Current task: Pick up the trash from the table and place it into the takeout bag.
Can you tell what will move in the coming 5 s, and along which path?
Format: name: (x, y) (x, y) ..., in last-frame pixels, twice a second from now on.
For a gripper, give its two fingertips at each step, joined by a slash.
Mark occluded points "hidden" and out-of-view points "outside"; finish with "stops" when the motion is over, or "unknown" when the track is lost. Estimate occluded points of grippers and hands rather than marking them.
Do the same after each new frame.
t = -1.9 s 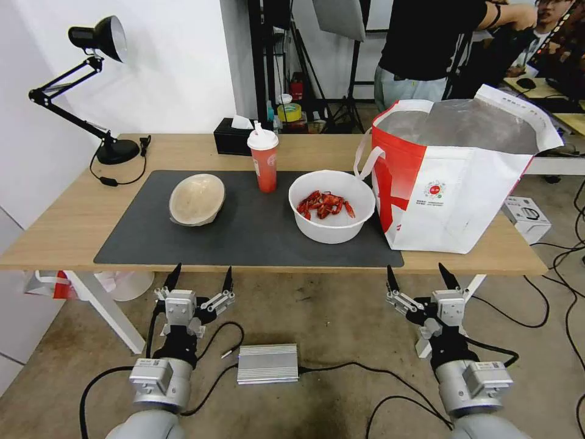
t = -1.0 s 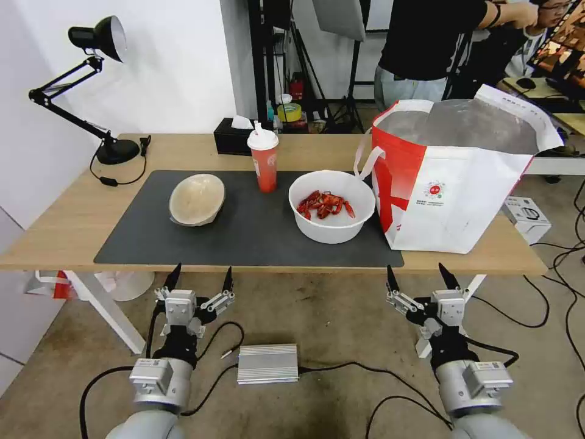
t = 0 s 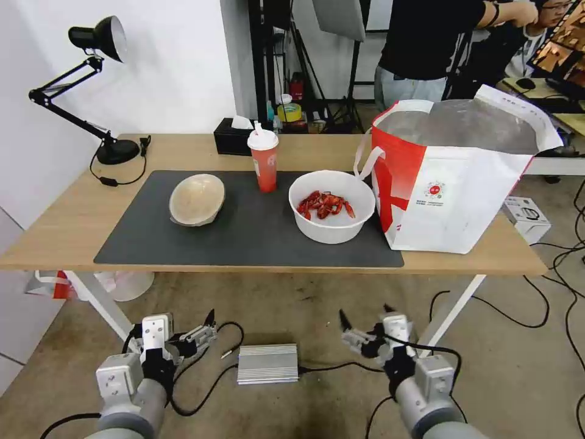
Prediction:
left gripper: (165, 314)/(214, 308) (159, 309)/(211, 301) (160, 301)/(213, 295) (156, 279)/(211, 274) stops
right gripper: (340, 309)/(384, 305) (322, 319)/(366, 313) (324, 313)/(369, 308) (326, 305)/(371, 302) (329, 301)/(375, 296) (334, 291)/(381, 284) (336, 283)/(384, 274) (337, 275)/(387, 264) (334, 269)/(384, 255) (331, 263)/(381, 245) (332, 255)/(382, 236)

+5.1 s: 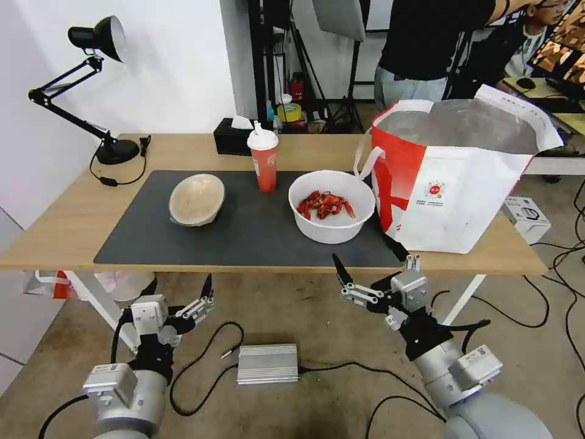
right gripper: (333, 253)/(383, 234) (335, 244)/(384, 221) (333, 236)/(379, 210) (331, 232)/(374, 202) (330, 230)/(369, 196) (330, 230)/(365, 195) (331, 233)/(362, 196) (332, 235)/(359, 198) (332, 234)/(356, 195) (331, 230)/(354, 191) (330, 228)/(351, 188)

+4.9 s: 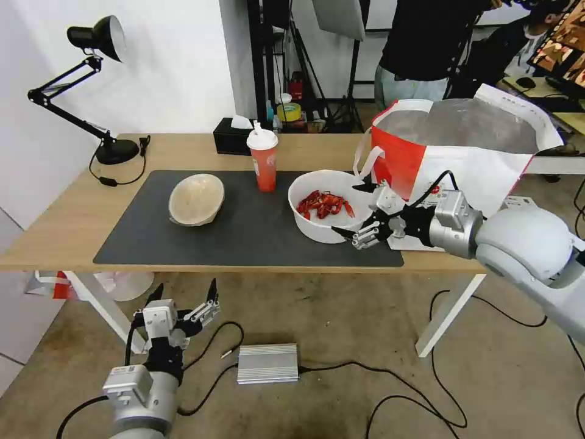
left gripper: (163, 283)/(215, 278) (164, 280)/(216, 276) (165, 282)/(216, 277) (166, 286)/(216, 281) (167, 287)/(217, 282) (168, 288)/(218, 282) (169, 287)/(218, 282) (169, 285)/(218, 279) (170, 286)/(220, 280) (177, 288)/(225, 284) (177, 289)/(225, 284)
right gripper: (331, 227)/(352, 187) (328, 232)/(348, 193) (329, 230)/(348, 190) (327, 231)/(345, 190) (320, 233)/(338, 192) (312, 235)/(331, 194) (309, 236)/(328, 196) (312, 235)/(330, 196) (316, 237)/(333, 199) stops

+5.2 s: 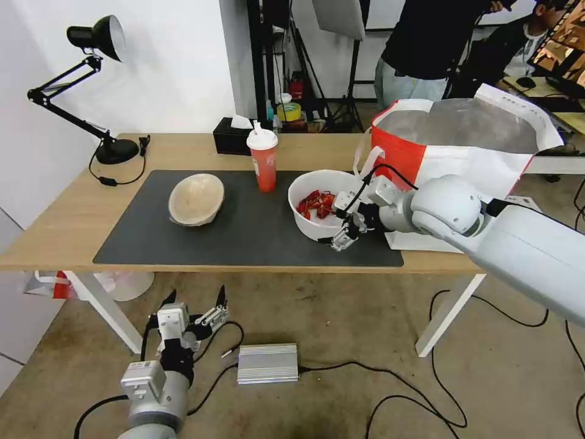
white bowl of crayfish shells: (332, 207) (332, 207) (332, 207) (332, 207) (336, 207) (340, 206) (342, 203) (337, 200) (330, 195) (323, 190) (319, 184)
right gripper: (317, 241)/(332, 205) (316, 241)/(331, 207) (316, 240)/(329, 211) (319, 235)/(326, 219) (317, 233)/(323, 220) (315, 229)/(320, 220) (314, 224)/(319, 215) (310, 221)/(314, 211) (303, 217)/(308, 208) (297, 213)/(302, 204) (294, 207)/(298, 198)

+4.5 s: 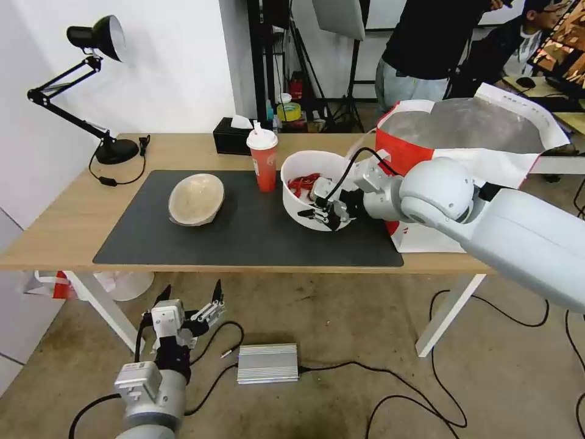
white bowl of crayfish shells: (323, 190) (319, 184) (316, 177) (312, 171) (307, 164) (304, 157) (301, 150) (297, 143) (292, 135) (288, 127) (285, 118)
right gripper: (297, 213)/(302, 204) (294, 207)/(298, 198) (291, 201)/(295, 192) (286, 195)/(290, 186) (281, 189)/(286, 180) (277, 182)/(282, 173) (274, 175)/(280, 166) (270, 168)/(276, 159) (265, 160)/(270, 151) (259, 151)/(264, 142) (255, 141)/(261, 132)

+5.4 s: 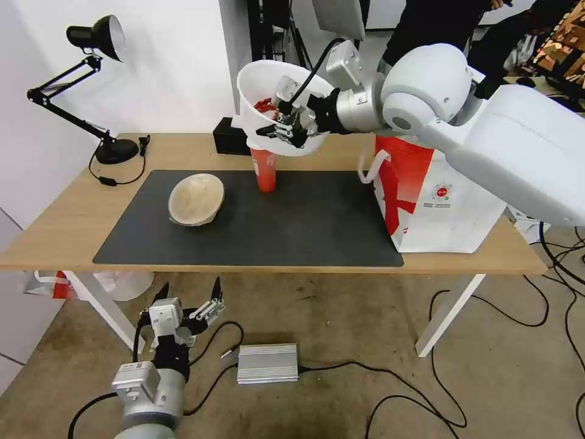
white bowl of crayfish shells: (286, 108) (297, 111) (312, 109) (325, 101) (337, 93) (345, 92) (355, 90) (368, 88) (386, 85) (394, 81) (401, 77)
right gripper: (256, 132)/(261, 123) (266, 134)/(271, 125) (279, 131)/(285, 121) (292, 123)/(297, 113) (303, 113)/(309, 104) (311, 112)/(316, 103) (321, 110)/(326, 101) (334, 110)/(339, 100) (349, 105)/(354, 95) (356, 97)/(361, 87) (362, 92)/(367, 82)

